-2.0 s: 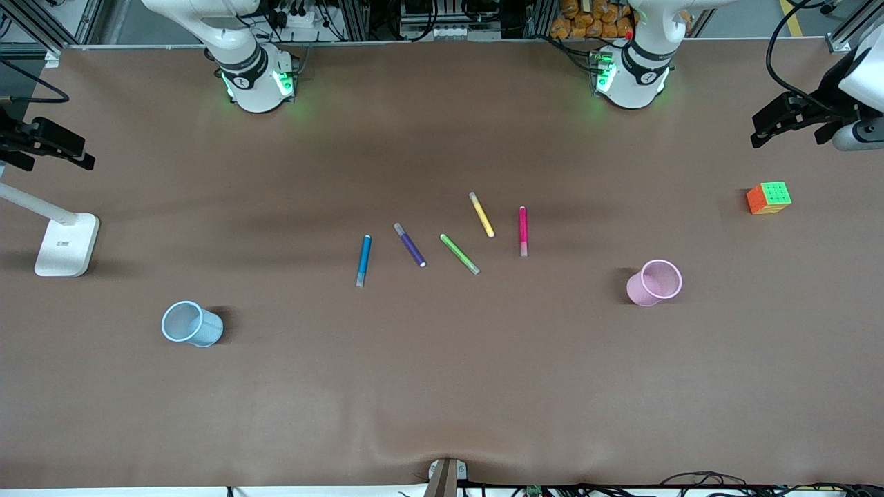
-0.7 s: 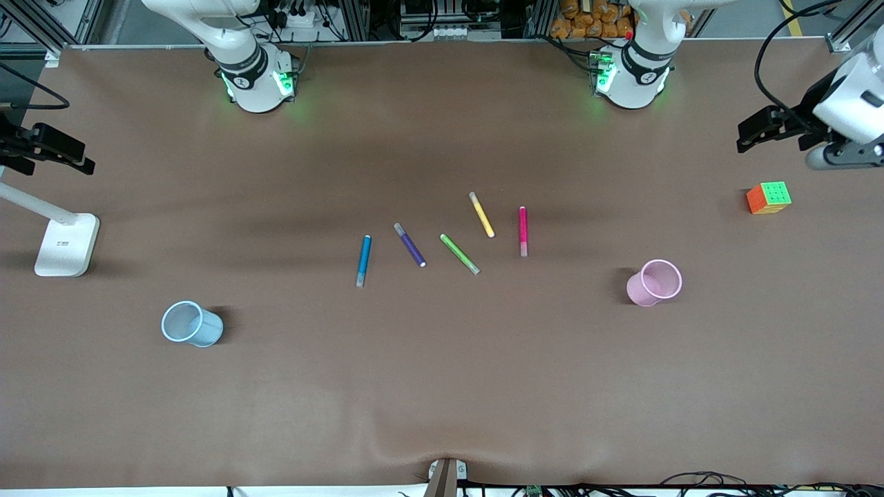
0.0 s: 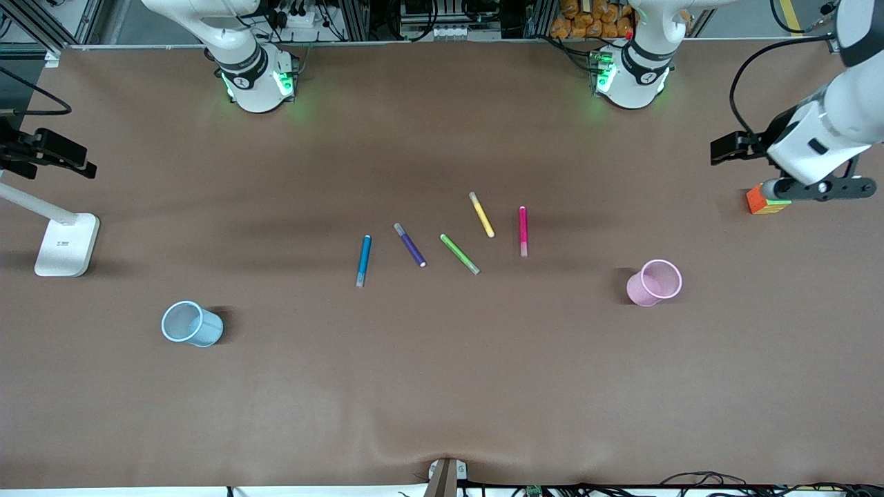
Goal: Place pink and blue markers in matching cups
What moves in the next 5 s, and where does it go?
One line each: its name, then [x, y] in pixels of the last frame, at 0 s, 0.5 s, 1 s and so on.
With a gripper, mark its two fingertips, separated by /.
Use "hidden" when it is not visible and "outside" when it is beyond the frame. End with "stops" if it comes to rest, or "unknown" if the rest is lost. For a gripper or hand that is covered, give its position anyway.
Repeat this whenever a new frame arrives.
robot's left gripper: [716, 165]/[770, 165] [666, 180]/[715, 183] [600, 201]/[646, 202] [551, 220]/[594, 217] [528, 235]/[567, 229] [522, 240]/[560, 232] [512, 241]/[543, 235] [514, 242]/[542, 236] [516, 243]/[540, 238] [519, 243]/[535, 240] [523, 242]/[529, 241]
robot's right gripper: [38, 174]/[93, 173] [40, 177]/[95, 175] [65, 190]/[122, 181] [96, 202]/[150, 192] [148, 228]/[199, 215] [198, 238]/[246, 230] [277, 254]/[321, 250] [311, 265]/[350, 261] [328, 273]/[364, 269] [332, 276]/[368, 273] [342, 276]/[377, 275]

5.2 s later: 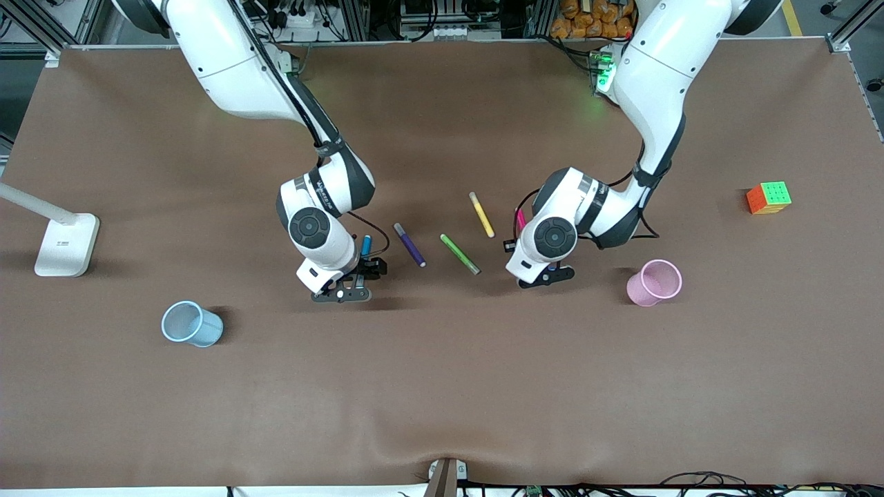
blue marker: [363, 260] [363, 260] [361, 257] [333, 264] [298, 274] [268, 289] [239, 308] [206, 315] [181, 319] stops
pink marker: [524, 231] [534, 241] [590, 253] [639, 264] [684, 275] [690, 280] [682, 284] [675, 285] [669, 284] hidden [664, 286]
robot's left gripper: [523, 243]/[530, 241] [534, 254]/[541, 252] [600, 269]/[607, 266] [648, 287]/[656, 283] [700, 294]/[708, 289] [717, 297]/[724, 292] [713, 299]/[719, 293] [693, 301]/[698, 294] [687, 296]/[691, 289] [679, 295]/[683, 289] [673, 308]/[695, 280]
robot's right gripper: [342, 277]/[377, 275] [346, 275]/[374, 274] [356, 274]/[362, 274] [347, 273]/[354, 272] [304, 291]/[311, 288] [273, 310]/[280, 305] [255, 320]/[261, 314] [222, 320]/[226, 312] [192, 327]/[196, 318] [163, 340]/[167, 331] [189, 316]/[192, 307]

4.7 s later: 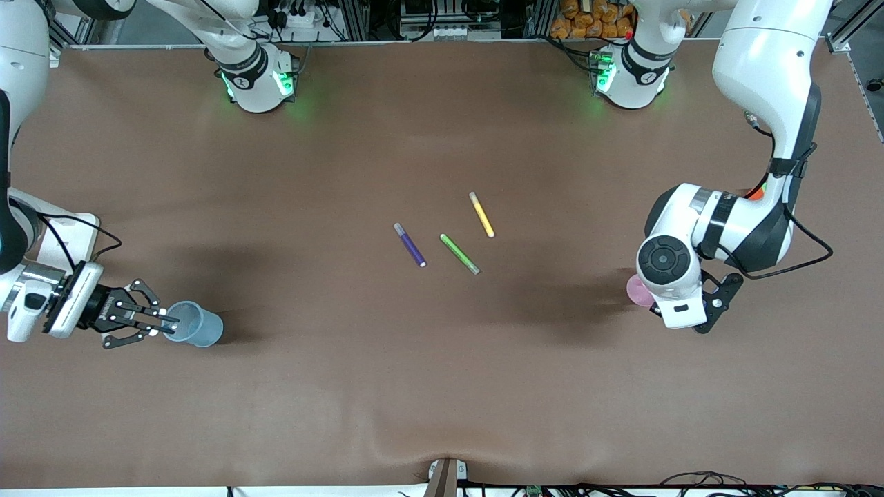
robot's left gripper: [674, 299]/[684, 284] [676, 312]/[704, 280] [677, 315]/[714, 288] [698, 310]/[741, 288] [746, 284]/[795, 262] [781, 234]/[839, 220] [803, 175]/[866, 169] [777, 150]/[838, 147] [787, 151]/[847, 146] stops
robot's right gripper: [175, 331]/[179, 323] [190, 313]/[192, 305] [184, 314]/[186, 306] [187, 314]/[189, 307] [179, 328]/[189, 292] [168, 329]/[179, 285] [142, 314]/[157, 268] [109, 290]/[136, 245] [66, 260]/[112, 222] [49, 237]/[102, 213] [47, 197]/[103, 190]

